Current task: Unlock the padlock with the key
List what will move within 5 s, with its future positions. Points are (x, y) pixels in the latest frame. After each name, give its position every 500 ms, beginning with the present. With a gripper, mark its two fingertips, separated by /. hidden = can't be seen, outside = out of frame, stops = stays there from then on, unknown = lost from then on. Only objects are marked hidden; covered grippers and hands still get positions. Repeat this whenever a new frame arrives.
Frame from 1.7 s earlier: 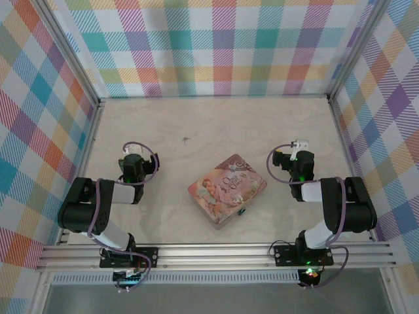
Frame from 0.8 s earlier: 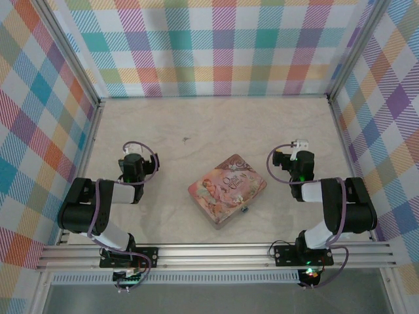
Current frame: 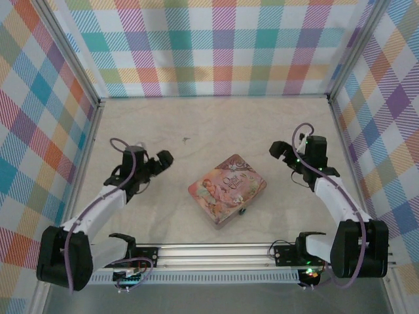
pink illustrated tin box: (227, 190) (229, 187) (231, 185) (231, 181) (229, 173) (227, 165) (226, 161) stops
small blue padlock: (242, 211) (242, 209) (242, 208) (240, 204) (234, 197) (228, 189) (225, 184) stops
robot's left gripper: (152, 168)/(169, 157) (182, 198)/(197, 190) (194, 192)/(210, 183) (199, 169)/(217, 161) (200, 154)/(217, 145) (196, 152)/(213, 143) (193, 151)/(209, 141) (171, 150)/(188, 142) (175, 133)/(187, 130) (178, 135)/(188, 134) (179, 141)/(188, 140)
robot's right gripper: (273, 147)/(290, 157) (256, 163)/(269, 171) (249, 172)/(259, 177) (253, 174)/(262, 179) (251, 164)/(261, 169) (247, 160)/(256, 165) (245, 161)/(257, 167) (254, 156)/(268, 162) (234, 160)/(247, 160) (235, 162)/(248, 162) (235, 164)/(248, 164)

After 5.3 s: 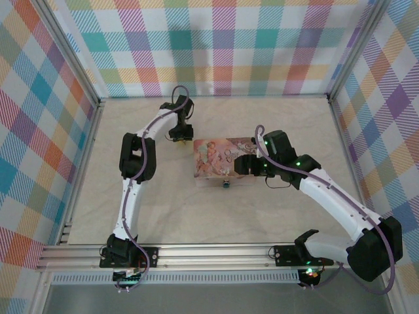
small metal key: (186, 139) hidden hidden hidden hidden (230, 156) (231, 158) (231, 161) (233, 160) (233, 160) (231, 154)
robot's left gripper: (180, 140)/(186, 140) (183, 139)/(183, 139) (181, 137)/(181, 137) (188, 129)/(188, 129) (213, 141)/(213, 141) (224, 153)/(224, 153) (229, 158)/(229, 158) (229, 159)/(229, 159) (228, 160)/(228, 160) (220, 149)/(229, 152) (210, 151)/(218, 150)
robot's right gripper: (235, 165)/(248, 166) (235, 167)/(249, 168) (237, 169)/(250, 170) (235, 165)/(247, 166) (229, 154)/(234, 155) (230, 156)/(235, 153) (230, 158)/(235, 154) (230, 160)/(232, 158) (230, 159)/(230, 158) (234, 159)/(234, 159) (234, 151)/(235, 151)

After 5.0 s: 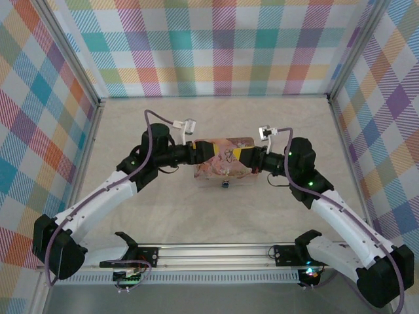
small metal key: (231, 154) (229, 149) (230, 148) (228, 151) (226, 163) (227, 171) stops
robot's left gripper: (210, 150)/(218, 149) (223, 146)/(227, 147) (226, 147)/(227, 148) (225, 151)/(225, 151) (221, 166)/(221, 166) (223, 170)/(223, 170) (225, 172)/(225, 172) stops
robot's right gripper: (234, 151)/(234, 151) (233, 148)/(233, 148) (234, 147)/(234, 147) (235, 152)/(238, 151) (235, 161)/(241, 160) (227, 169)/(233, 167) (228, 168)/(235, 166) (230, 168)/(237, 166) (229, 168)/(235, 166) (230, 167)/(236, 164) (230, 167)/(233, 166)

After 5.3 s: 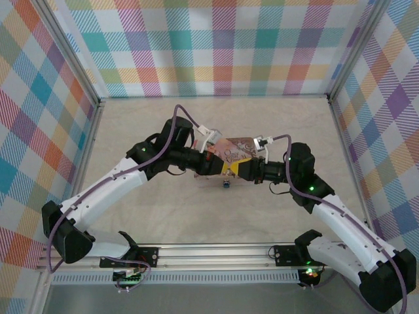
pink illustrated tin box: (226, 161) (226, 161) (226, 161) (226, 161) (226, 161) (226, 161) (226, 161) (222, 159) (218, 157) (214, 155) (211, 154)
small blue padlock: (227, 184) (225, 184) (226, 184) (225, 184) (226, 184) (226, 184) (226, 184) (222, 182) (216, 179) (213, 178) (209, 177)
robot's left gripper: (227, 169)/(227, 169) (227, 167)/(227, 167) (228, 167)/(228, 167) (228, 167)/(228, 167) (218, 163)/(227, 166) (194, 174)/(212, 174) (189, 170)/(209, 168) (192, 161)/(212, 157) (183, 154)/(202, 147) (170, 158)/(190, 150) (181, 186)/(200, 184)
robot's right gripper: (231, 167)/(232, 166) (230, 169)/(232, 167) (233, 168)/(234, 167) (233, 169)/(233, 168) (237, 167)/(237, 166) (260, 154)/(260, 154) (271, 160)/(271, 160) (260, 164)/(260, 164) (248, 159)/(249, 159) (245, 163)/(246, 163) (245, 163)/(245, 163)

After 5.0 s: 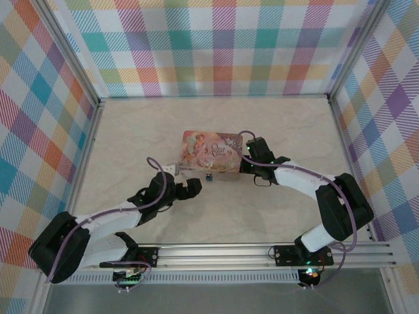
robot's left gripper: (180, 184)/(199, 182) (198, 181)/(217, 183) (211, 179)/(226, 183) (212, 178)/(224, 182) (208, 176)/(219, 178) (206, 176)/(218, 177) (198, 174)/(213, 176) (204, 174)/(218, 176) (209, 174)/(220, 177) (210, 177)/(218, 179) (210, 178)/(218, 180)

